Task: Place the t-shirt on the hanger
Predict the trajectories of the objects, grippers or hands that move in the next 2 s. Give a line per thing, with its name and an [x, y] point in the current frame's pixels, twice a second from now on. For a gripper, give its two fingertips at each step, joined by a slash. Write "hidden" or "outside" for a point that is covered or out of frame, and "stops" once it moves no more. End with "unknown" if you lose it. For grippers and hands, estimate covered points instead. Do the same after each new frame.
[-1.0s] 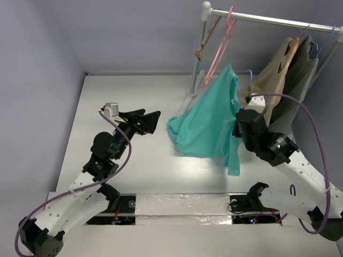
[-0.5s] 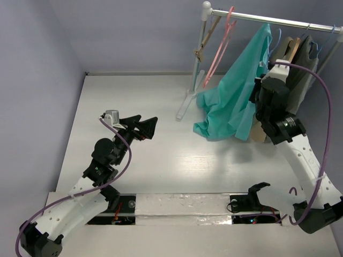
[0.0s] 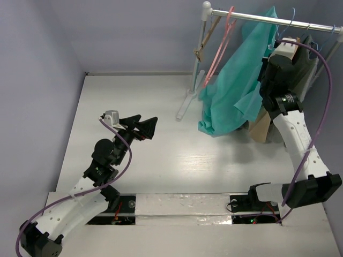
teal t-shirt: [240, 80] [237, 87] [236, 94] [236, 96] [236, 96]
light blue hanger: [275, 43] [269, 52] [267, 57] stops
robot's right gripper: [273, 67]/[273, 67] [267, 67]/[267, 67] [254, 69]/[274, 75] [261, 85]/[280, 92] [239, 137]/[252, 124]

